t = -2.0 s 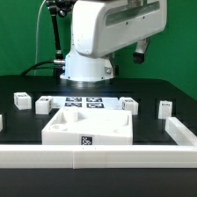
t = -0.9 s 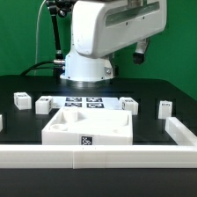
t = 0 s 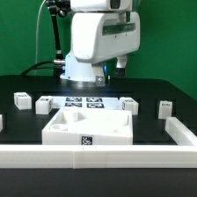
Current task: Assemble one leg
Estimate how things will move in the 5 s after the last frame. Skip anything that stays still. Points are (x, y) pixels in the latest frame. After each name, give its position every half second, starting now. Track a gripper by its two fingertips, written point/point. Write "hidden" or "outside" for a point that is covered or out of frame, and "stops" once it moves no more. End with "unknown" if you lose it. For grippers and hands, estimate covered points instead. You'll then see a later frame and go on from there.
white square tabletop: (90, 127) (90, 127) (90, 127) (90, 127) (90, 127) (90, 127) (86, 129) (89, 129) (99, 131) (109, 132) (132, 135)
gripper: (103, 85)/(118, 78) (98, 88)/(113, 80) (107, 98)/(113, 88) (106, 100)/(111, 90) (104, 115)/(108, 104) (103, 122)/(107, 111) (105, 117)/(105, 116) (105, 117)/(105, 116) (110, 117)/(109, 116) (111, 118)/(110, 117) (132, 121)/(132, 120)

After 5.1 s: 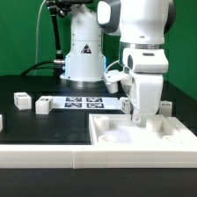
gripper: (135, 121)/(134, 120) (136, 123)/(134, 119) (138, 126)/(132, 116) (142, 115)/(138, 106) (145, 107)/(143, 98) (141, 108)/(154, 102) (142, 107)/(164, 103) (146, 105)/(174, 104) (152, 103)/(181, 104) (150, 103)/(178, 104) (150, 104)/(178, 106)

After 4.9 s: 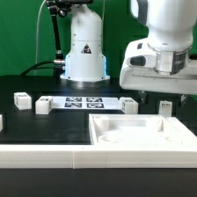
white table leg: (165, 110) (165, 110) (165, 110) (165, 106) (164, 103) (164, 99) (168, 94) (168, 85) (173, 83) (172, 84) (173, 91)
gripper: (149, 103)/(177, 105) (152, 103)/(179, 105) (152, 108)/(179, 110) (153, 108)/(178, 110) (160, 109)/(171, 110) (158, 98)/(170, 99) (162, 93)/(174, 93) (161, 85)/(174, 84) (166, 82)/(180, 81) (165, 81)/(179, 79) (165, 87)/(179, 85)

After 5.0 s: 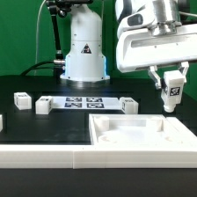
white table leg: (173, 91) (172, 92) (166, 104) (171, 105) (173, 106) (178, 115) (183, 114) (180, 112) (178, 113) (174, 117) (171, 118)
gripper: (165, 87)/(179, 85) (165, 87)/(178, 86) (159, 98)/(172, 97) (162, 101)/(177, 100) (164, 99)/(180, 98) (167, 111)/(184, 110) (174, 110)/(190, 109) (172, 107)/(187, 106) (168, 109)/(183, 108) (164, 116)/(179, 115) (162, 117)/(177, 116)

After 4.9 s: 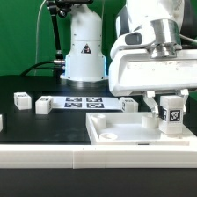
gripper: (162, 116)/(177, 115) (154, 118)/(185, 116) (150, 114)/(184, 111) (152, 110)/(186, 106) (151, 110)/(185, 104) (156, 111)/(182, 107) (162, 110)/(179, 108) (164, 109)/(180, 110) (168, 108)/(180, 111) (155, 108)/(189, 111) (155, 112)/(194, 110)

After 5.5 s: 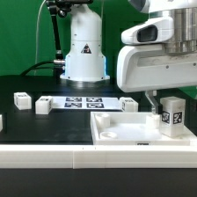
gripper: (161, 114)/(195, 110) (167, 113)/(184, 112) (165, 113)/(182, 113) (169, 113)/(184, 115) (167, 111)/(188, 116) (158, 113)/(195, 115) (158, 113)/(195, 111) (165, 113)/(186, 111) (165, 112)/(182, 112) (167, 111)/(183, 114) (169, 110)/(182, 114)

